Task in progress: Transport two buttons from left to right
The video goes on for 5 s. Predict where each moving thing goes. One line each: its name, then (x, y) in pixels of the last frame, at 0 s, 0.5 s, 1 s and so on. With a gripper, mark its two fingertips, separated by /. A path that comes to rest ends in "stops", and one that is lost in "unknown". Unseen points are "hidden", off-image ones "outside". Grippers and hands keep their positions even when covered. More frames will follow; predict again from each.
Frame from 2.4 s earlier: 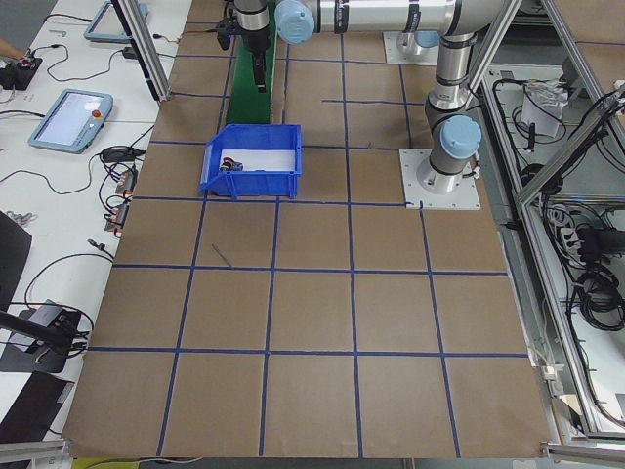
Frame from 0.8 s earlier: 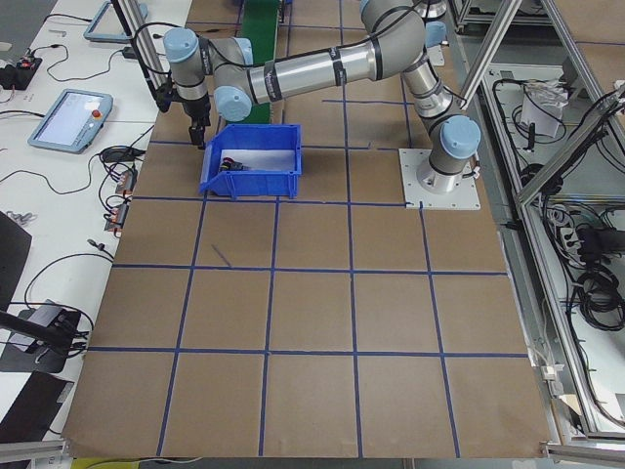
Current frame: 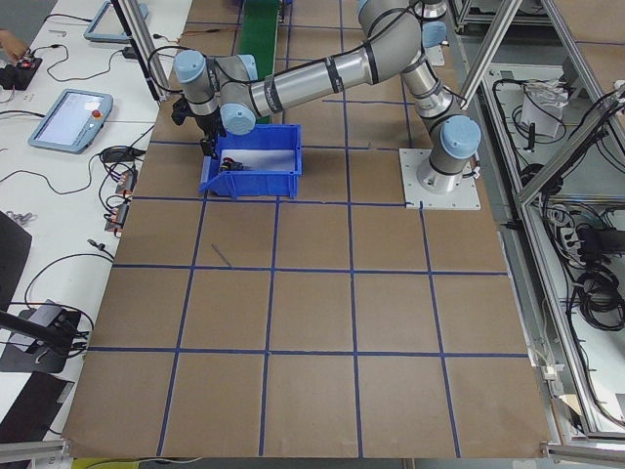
red push button: (228, 164) (228, 164) (228, 164) (228, 164) (228, 164) (228, 164) (228, 164) (228, 164) (226, 153) (224, 137) (227, 115)
robot's left gripper: (217, 159)/(224, 138) (218, 164)/(226, 144) (218, 168)/(227, 148) (217, 173)/(226, 153) (216, 174)/(225, 154) (216, 176)/(226, 156) (217, 177)/(227, 157) (219, 178)/(228, 158) (218, 178)/(226, 160) (215, 162)/(222, 146) (222, 118)/(226, 102)

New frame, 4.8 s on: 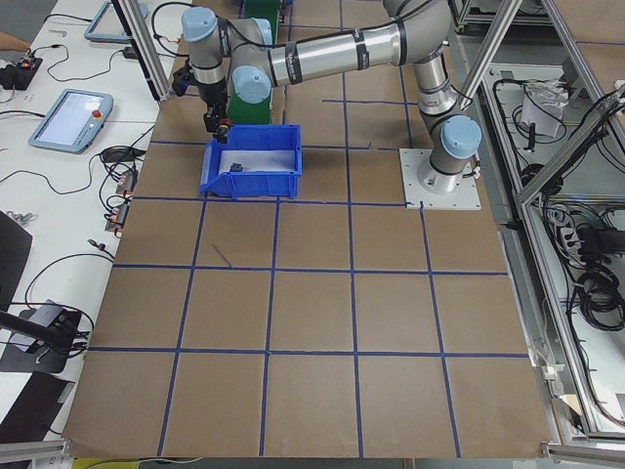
red push button: (223, 129) (232, 99) (238, 94) (242, 94) (239, 96) (237, 98) hidden hidden hidden hidden hidden
robot's left gripper: (218, 140)/(224, 124) (228, 105)/(231, 89) (236, 103)/(239, 89) (240, 101)/(243, 87) (234, 103)/(237, 85) (218, 126)/(225, 106) (218, 150)/(230, 131) (222, 160)/(239, 143) (221, 156)/(240, 140) (221, 154)/(240, 138) (226, 158)/(247, 143)

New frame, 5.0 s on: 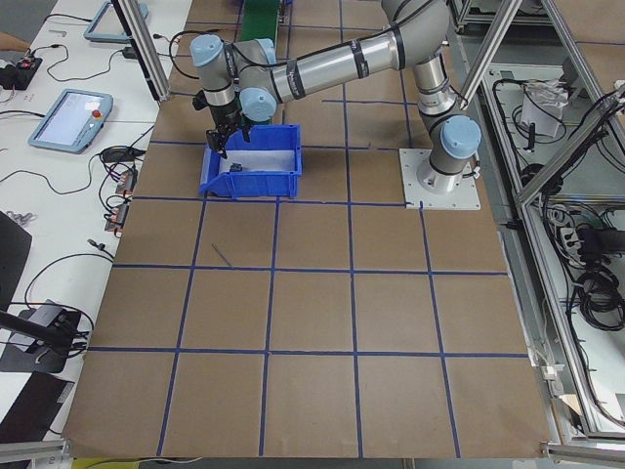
yellow push button: (236, 169) (236, 169) (236, 169) (236, 169) (236, 169) (236, 169) (236, 169) (235, 169) (231, 168) (230, 163) (234, 141)
robot's left gripper: (227, 158)/(247, 143) (225, 157)/(250, 147) (220, 159)/(246, 151) (216, 160)/(242, 154) (217, 165)/(243, 158) (222, 167)/(247, 160) (222, 171)/(247, 164) (223, 172)/(246, 166) (226, 169)/(237, 166) (224, 159)/(235, 157) (228, 140)/(240, 137)
robot's right gripper: outside outside outside (273, 15)/(266, 4) (271, 40)/(257, 31) (259, 54)/(241, 46) (248, 64)/(229, 57) (245, 75)/(226, 68) (244, 75)/(228, 71) (242, 75)/(232, 72) (237, 62)/(229, 60)

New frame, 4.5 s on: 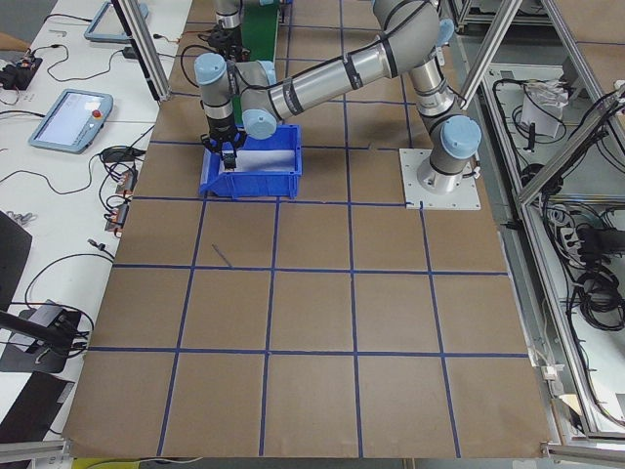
yellow push button: (229, 163) (234, 141) (238, 120) (239, 110) (238, 104) (238, 101) (238, 101) (239, 99) (239, 97) (240, 94) (240, 92)
robot's left gripper: (224, 160)/(235, 157) (228, 140)/(240, 138) (231, 112)/(242, 109) (232, 102)/(242, 99) (229, 97)/(238, 94) (226, 92)/(242, 87) (217, 88)/(239, 80) (209, 104)/(230, 92) (224, 107)/(240, 89) (243, 101)/(257, 80) (268, 97)/(278, 76)
robot's right gripper: (242, 75)/(232, 72) (237, 63)/(229, 60) (235, 20)/(227, 17) outside outside outside outside outside outside stops

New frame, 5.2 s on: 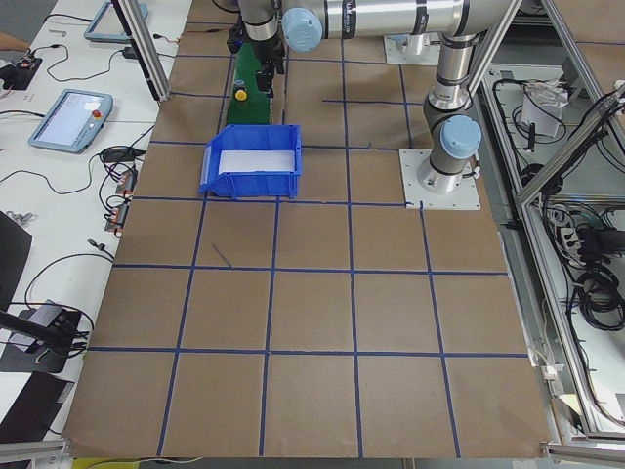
yellow push button: (240, 91) (241, 88) (241, 85) (241, 83) (242, 81) (242, 78) (243, 76) (243, 73) (243, 72) (242, 69) (237, 64)
robot's right gripper: outside outside outside outside outside (245, 19)/(226, 16) (247, 41)/(226, 39) (250, 53)/(229, 51) (251, 61)/(229, 59) (250, 64)/(230, 63) (242, 62)/(233, 61)

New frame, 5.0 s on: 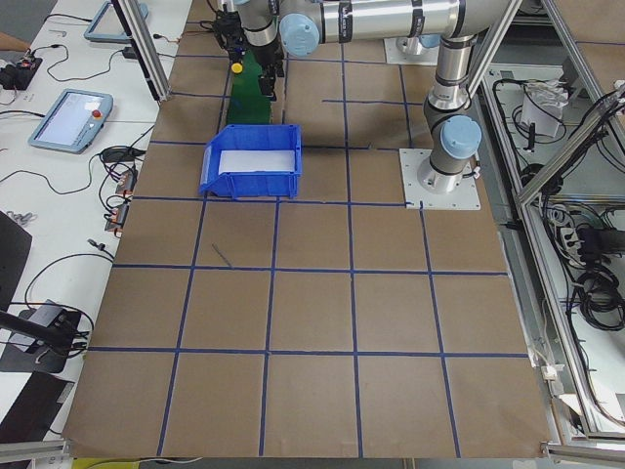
yellow push button: (236, 64) (228, 20) hidden hidden hidden hidden hidden hidden hidden hidden hidden
robot's right gripper: (242, 60)/(232, 59) (232, 21)/(224, 18) outside outside outside outside outside outside outside outside outside

